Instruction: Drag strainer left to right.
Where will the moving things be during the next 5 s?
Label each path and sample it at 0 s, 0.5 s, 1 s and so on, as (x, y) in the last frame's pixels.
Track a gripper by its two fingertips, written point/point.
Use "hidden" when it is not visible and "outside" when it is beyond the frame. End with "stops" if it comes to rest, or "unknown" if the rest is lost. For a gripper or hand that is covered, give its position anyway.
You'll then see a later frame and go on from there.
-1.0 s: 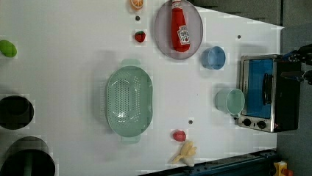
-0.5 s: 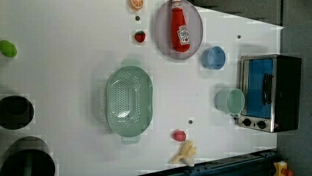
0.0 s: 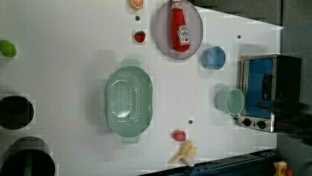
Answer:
green oval strainer: (129, 101) (129, 101) (129, 101) (130, 101) (132, 102) (135, 102) (147, 101) (164, 102) (177, 102) (192, 100) (206, 97)
black robot gripper: (255, 105)/(277, 124) (174, 110)/(195, 130) (140, 104)/(151, 128) (134, 99)/(140, 124) (136, 96)/(140, 119) (139, 92)/(141, 115) (154, 90)/(156, 113) (166, 93)/(168, 114) (178, 91)/(180, 112) (192, 89)/(194, 109) (206, 89)/(207, 108)

